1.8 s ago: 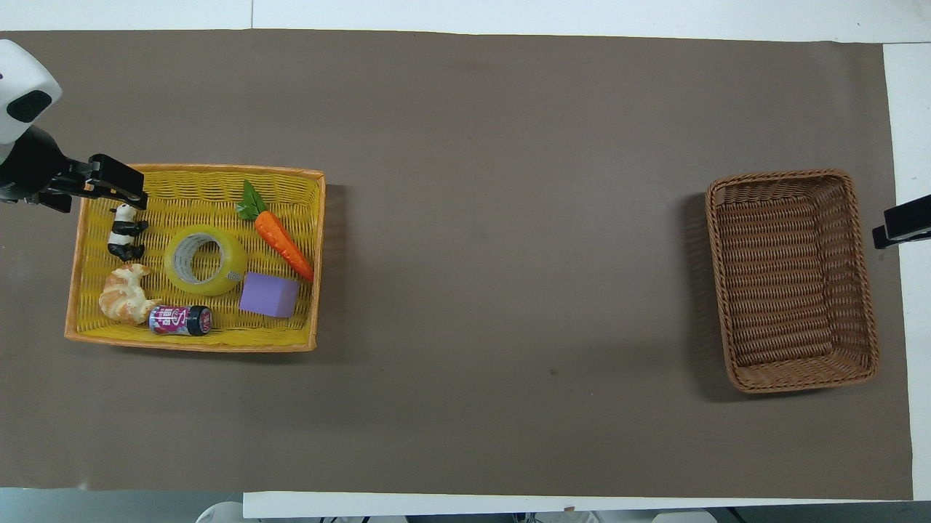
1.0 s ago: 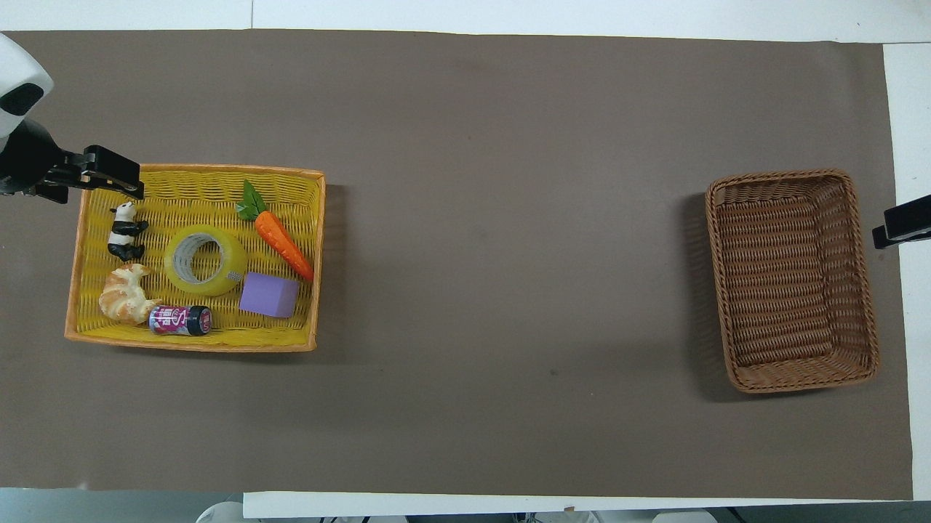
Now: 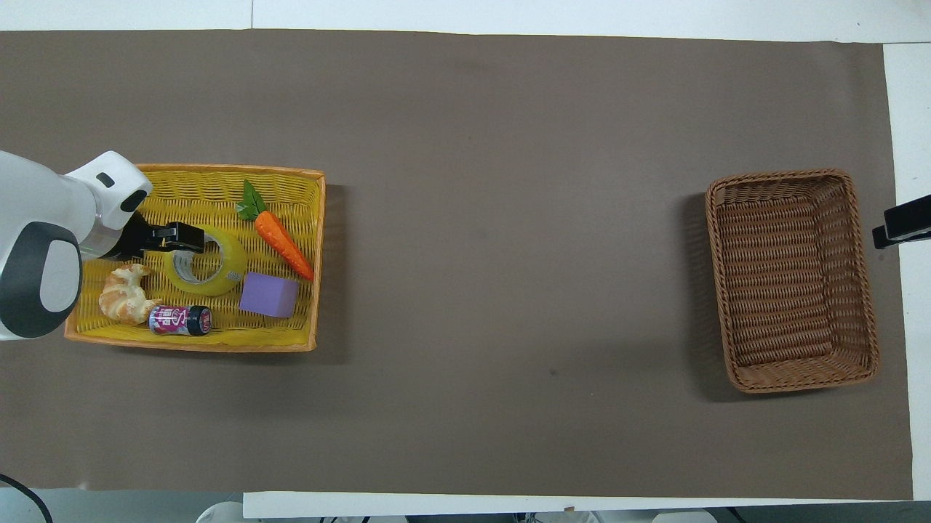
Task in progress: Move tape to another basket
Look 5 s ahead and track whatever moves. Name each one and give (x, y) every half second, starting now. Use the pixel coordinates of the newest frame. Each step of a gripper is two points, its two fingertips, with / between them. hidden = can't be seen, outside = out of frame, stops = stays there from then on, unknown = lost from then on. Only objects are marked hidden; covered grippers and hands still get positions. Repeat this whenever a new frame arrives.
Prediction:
yellow tape roll: (205, 260) (205, 260) (205, 260) (205, 259) (209, 254) (232, 218) (284, 192) (411, 209) (439, 214) (456, 209) (458, 209)
robot's left gripper: (191, 243)/(135, 248) (184, 244)/(130, 250) (194, 252)/(144, 258) (202, 257)/(158, 261) (187, 258)/(175, 259) (156, 213)/(142, 213) (272, 196)/(258, 196) (391, 213)/(377, 215) (418, 217)/(404, 219) (434, 210)/(421, 212) (435, 211)/(421, 212)
robot's right gripper: outside/(881, 239) outside/(881, 239) outside/(881, 239) outside/(881, 239) outside/(881, 239) outside/(881, 239) outside/(881, 239) outside/(881, 239) outside/(877, 239) (848, 231)/(786, 230) (729, 210)/(696, 200)

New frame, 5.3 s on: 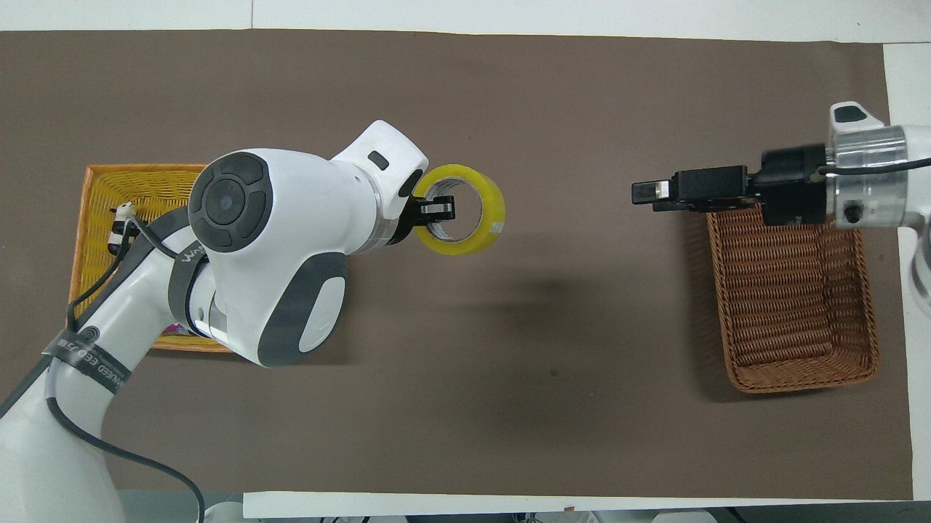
robot's right gripper: (656, 203)/(636, 195) (582, 208)/(574, 194) (545, 219)/(532, 199) (524, 224)/(506, 208) (518, 224)/(500, 217) (502, 219)/(481, 212) (503, 217)/(483, 209) (483, 224)/(460, 215) (488, 220)/(466, 211) (480, 218)/(465, 212) (480, 219)/(468, 213)

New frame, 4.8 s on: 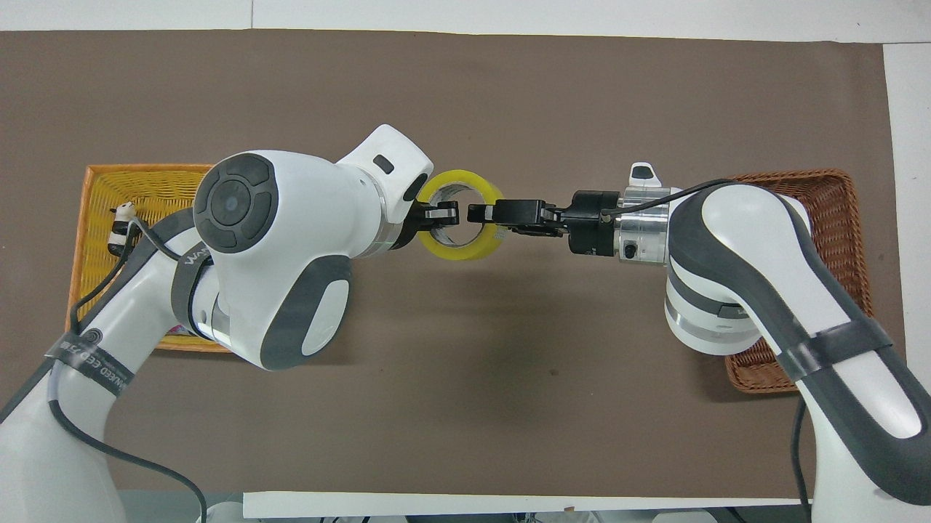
yellow tape roll: (460, 215) (465, 212) (489, 206) (610, 213) (722, 246) (791, 275) (797, 290) (791, 298) (772, 310) (773, 305) (774, 301)
robot's left gripper: (439, 217)/(425, 218) (444, 217)/(411, 220) (379, 179)/(313, 192) (196, 152)/(124, 167) (117, 154)/(44, 164) (119, 178)/(45, 187) (117, 186)/(42, 195) stops
robot's right gripper: (480, 219)/(468, 213) (484, 217)/(472, 211) (510, 209)/(502, 202) (626, 216)/(623, 209) (753, 248)/(755, 242) (799, 272)/(803, 272) (804, 286)/(807, 289) (808, 288)/(812, 292) (834, 276)/(837, 283) (879, 251)/(864, 267) (911, 234)/(866, 251)

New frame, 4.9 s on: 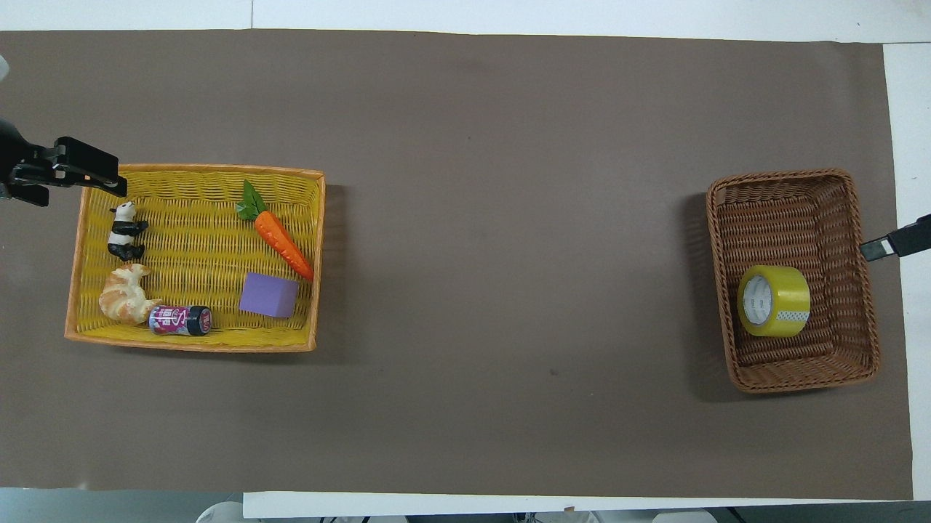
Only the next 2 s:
robot's right gripper: (908, 236)/(867, 253) outside/(876, 235) outside/(871, 223) outside/(882, 214) outside/(887, 223)

